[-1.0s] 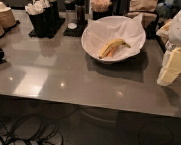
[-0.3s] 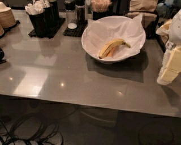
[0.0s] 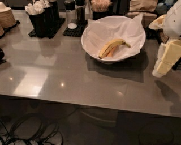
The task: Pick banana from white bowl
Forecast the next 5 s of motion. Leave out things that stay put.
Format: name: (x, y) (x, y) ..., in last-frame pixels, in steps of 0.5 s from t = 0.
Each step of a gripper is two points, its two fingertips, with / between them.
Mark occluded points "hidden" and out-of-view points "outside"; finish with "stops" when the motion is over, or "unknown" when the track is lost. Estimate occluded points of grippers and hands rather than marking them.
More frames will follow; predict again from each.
robot gripper: (156, 75)/(150, 27) (143, 62)/(130, 19) (136, 56)/(122, 16) (133, 53)/(120, 15) (126, 52)/(116, 22) (125, 49)/(116, 22) (122, 48)/(114, 26) (120, 48)/(114, 28) (117, 50)/(113, 31) (115, 52)/(111, 33) (113, 53)/(108, 35)

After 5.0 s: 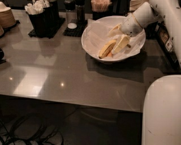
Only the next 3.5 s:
yellow banana: (112, 46) (111, 47) (107, 47) (109, 47) (111, 45) (112, 37) (117, 35) (122, 35)
small orange banana: (114, 49) (112, 50) (110, 51) stops
robot gripper: (113, 53)/(108, 35) (110, 55)/(105, 38) (107, 53)/(105, 43) (109, 51)/(106, 43) (111, 48)/(109, 40) (113, 41)/(110, 32) (118, 39)/(115, 29) (122, 39)/(119, 29)

